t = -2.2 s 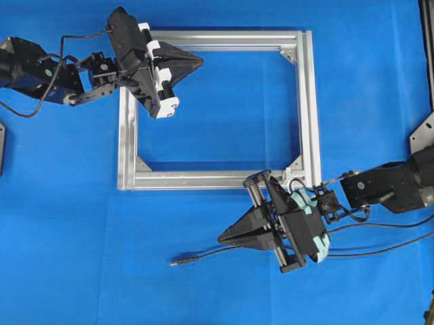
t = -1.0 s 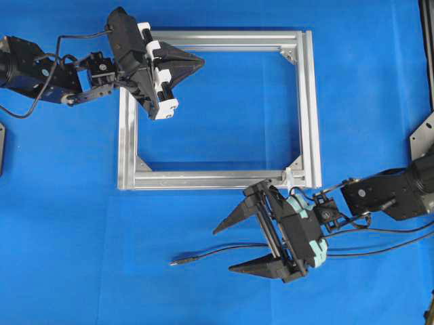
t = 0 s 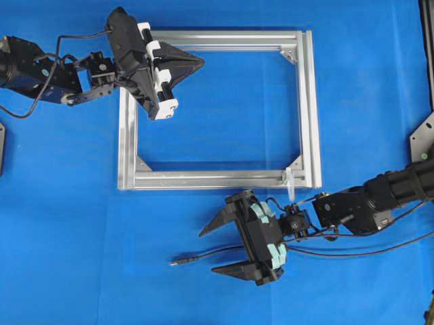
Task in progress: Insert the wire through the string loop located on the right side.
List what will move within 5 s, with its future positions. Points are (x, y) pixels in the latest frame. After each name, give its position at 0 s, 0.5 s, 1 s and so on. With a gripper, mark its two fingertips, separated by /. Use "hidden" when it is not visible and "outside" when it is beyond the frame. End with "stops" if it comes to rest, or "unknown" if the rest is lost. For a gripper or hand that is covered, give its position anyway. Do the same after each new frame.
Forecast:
black wire with plug: (302, 251) (302, 250) (302, 248) (302, 247) (303, 246) (303, 246) (306, 242) (325, 227) (356, 205) (370, 190) (368, 179)
robot's right gripper: (213, 277)/(199, 234) (204, 259)/(203, 254) (204, 258)/(204, 257) (207, 257)/(207, 255) (209, 256)/(208, 255) (209, 256)/(208, 255) (209, 256)/(209, 255) (248, 239)/(248, 238) (322, 210)/(321, 209) (350, 202)/(349, 200) (341, 182)/(341, 181)

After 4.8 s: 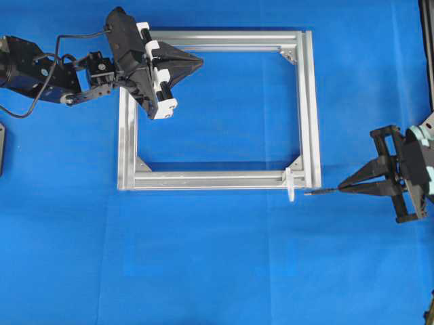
black wire with plug: (369, 182) (368, 173) (368, 173) (368, 173) (368, 173) (368, 173) (361, 177) (352, 182) (346, 185) stops
robot's left gripper: (200, 61)/(201, 64) (200, 61)/(201, 64) (200, 61)/(201, 64) (200, 61)/(201, 64) (200, 61)/(201, 64) (200, 61)/(201, 64) (200, 61)/(201, 64) (200, 61)/(202, 64) (201, 60)/(202, 63) (206, 98)/(207, 101) (203, 171)/(203, 174)
robot's right gripper: (344, 191)/(344, 190) (340, 179)/(340, 178) (340, 179)/(340, 178) (340, 179)/(340, 178) (340, 179)/(340, 178) (340, 179)/(340, 178) (338, 179)/(338, 178) (314, 182)/(314, 181) (295, 186)/(295, 185) stops

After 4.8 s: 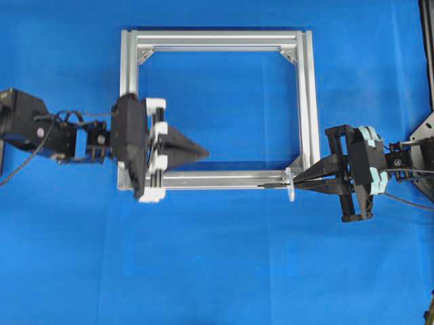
robot's left gripper: (205, 153)/(205, 156) (203, 177)/(202, 180) (258, 173)/(258, 176) (283, 175)/(283, 179) (283, 161)/(282, 209) (277, 167)/(276, 211) (277, 167)/(276, 210) (277, 168)/(276, 210) (276, 185)/(276, 191) stops
robot's right gripper: (295, 186)/(295, 185) (295, 186)/(295, 185) (295, 186)/(294, 185) (295, 186)/(294, 185) (294, 185)/(294, 184) (295, 186)/(294, 185) (295, 186)/(294, 185) (295, 186)/(294, 185) (295, 186)/(294, 185) (296, 188)/(295, 182) (299, 207)/(294, 162)

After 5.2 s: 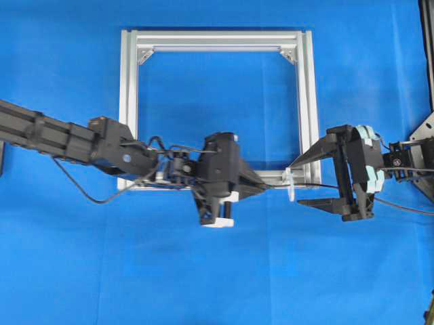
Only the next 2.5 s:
black wire with plug: (340, 188) (310, 191) (279, 190) (266, 185) stops
robot's left gripper: (266, 186)/(266, 193) (199, 179)/(199, 185) (138, 169)/(138, 176) (106, 166)/(105, 172) (103, 169)/(102, 175) (103, 153)/(98, 194)

